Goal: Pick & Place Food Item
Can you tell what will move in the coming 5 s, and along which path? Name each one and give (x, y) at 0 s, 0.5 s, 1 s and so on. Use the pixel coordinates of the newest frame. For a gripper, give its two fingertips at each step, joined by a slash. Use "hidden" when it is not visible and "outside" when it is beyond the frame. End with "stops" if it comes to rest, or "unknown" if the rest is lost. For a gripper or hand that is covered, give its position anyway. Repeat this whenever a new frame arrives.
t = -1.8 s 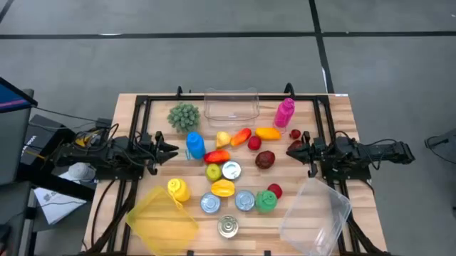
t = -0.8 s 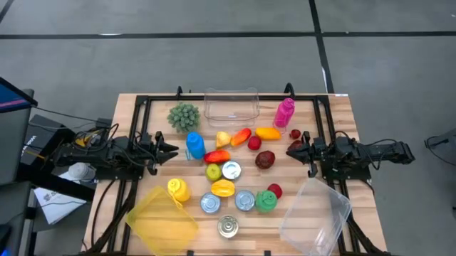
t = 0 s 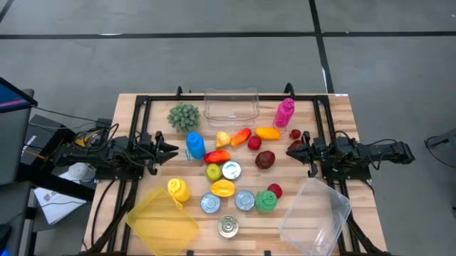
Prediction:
robot's left gripper: (178, 148)/(177, 153) (178, 148)/(177, 153) (174, 139)/(173, 143) (152, 122)/(150, 126) (149, 117)/(147, 120) (178, 123)/(178, 123) (179, 140)/(173, 152) (184, 140)/(182, 154) (191, 118)/(193, 132) (191, 122)/(194, 135) (192, 127)/(196, 139)
robot's right gripper: (286, 153)/(286, 153) (286, 153)/(286, 153) (287, 152)/(287, 152) (295, 141)/(295, 141) (296, 135)/(296, 135) stops

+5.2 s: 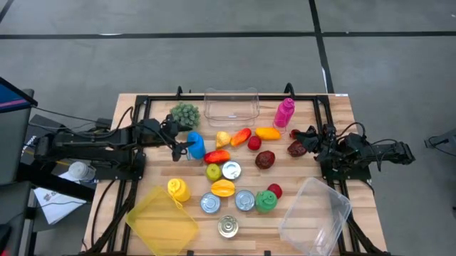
blue bottle: (195, 145) (197, 145) (198, 145) (198, 145) (198, 145) (201, 141) (204, 124) (214, 101) (218, 96) stops
robot's left gripper: (192, 129)/(196, 141) (194, 133)/(196, 143) (194, 132)/(197, 143) (195, 132)/(199, 145) (198, 133)/(201, 144) (199, 130)/(202, 139) (197, 109)/(202, 118) (214, 87)/(219, 95) (215, 82)/(221, 89) (216, 85)/(221, 92) (212, 87)/(218, 93)

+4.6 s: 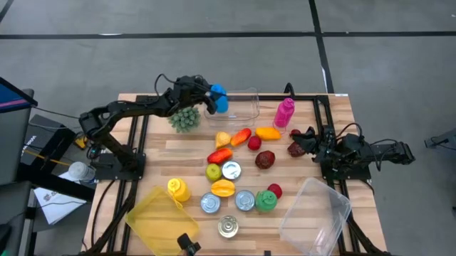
robot's left gripper: (216, 87)/(221, 94) (212, 88)/(217, 94) (213, 88)/(219, 96) (212, 85)/(219, 94) (196, 69)/(206, 82) (157, 67)/(166, 79) (163, 88)/(167, 94) (165, 95)/(166, 97) stops
robot's right gripper: (292, 137)/(292, 135) (293, 136)/(292, 134) (293, 136)/(292, 134) (293, 134)/(292, 131) (304, 128)/(303, 119) (301, 107)/(310, 98) (297, 97)/(309, 92) (285, 99)/(296, 94) (283, 101)/(296, 96) (281, 103)/(293, 98) (279, 104)/(292, 98)

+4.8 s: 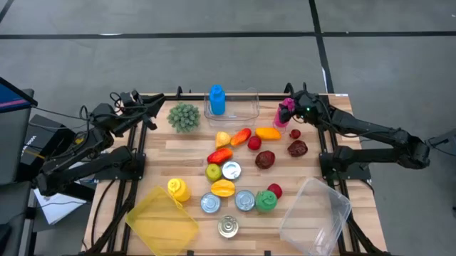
pink bottle: (284, 113) (284, 113) (283, 114) (281, 112) (282, 100) (267, 89) (245, 87) (237, 95) (234, 98) stops
robot's right gripper: (280, 104)/(292, 98) (279, 105)/(291, 99) (283, 104)/(288, 102) (284, 103)/(285, 102) (287, 92)/(289, 91) (277, 73)/(279, 72) (244, 75)/(245, 74) (233, 84)/(235, 82) (232, 86)/(234, 84) (232, 86)/(235, 84) (231, 87)/(237, 81)

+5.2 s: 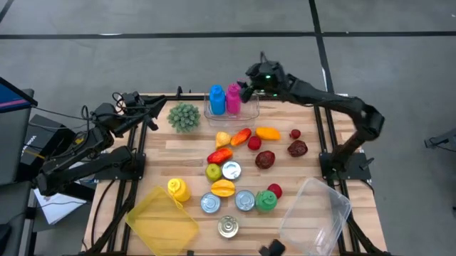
green bottle: (266, 201) (266, 201) (266, 201) (266, 201) (266, 201) (266, 201) (266, 201) (266, 201) (264, 188) (255, 156) (254, 106)
robot's right gripper: (238, 83)/(246, 75) (267, 141)/(268, 128) (276, 178)/(275, 162) (272, 199)/(271, 183) (269, 203)/(268, 188) (266, 207)/(265, 192) (265, 205)/(265, 190) (264, 199)/(264, 194) (263, 192)/(263, 190) (254, 145)/(254, 143) (257, 94)/(258, 93)

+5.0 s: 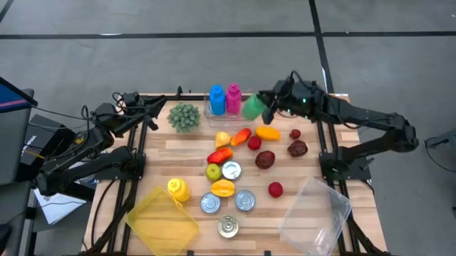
robot's left gripper: (166, 96)/(167, 98) (166, 96)/(167, 98) (166, 96)/(167, 98) (166, 96)/(167, 98) (166, 96)/(167, 98) (166, 97)/(169, 102) (173, 125)/(171, 137) (174, 170)/(168, 180) (176, 178)/(172, 187) (178, 181)/(175, 190) (180, 183)/(176, 190)
robot's right gripper: (257, 94)/(258, 93) (247, 87)/(249, 85) (242, 92)/(244, 91) (241, 95)/(243, 93) (241, 97)/(244, 94) (241, 95)/(249, 85) (242, 122)/(246, 108) (240, 129)/(244, 115) stops

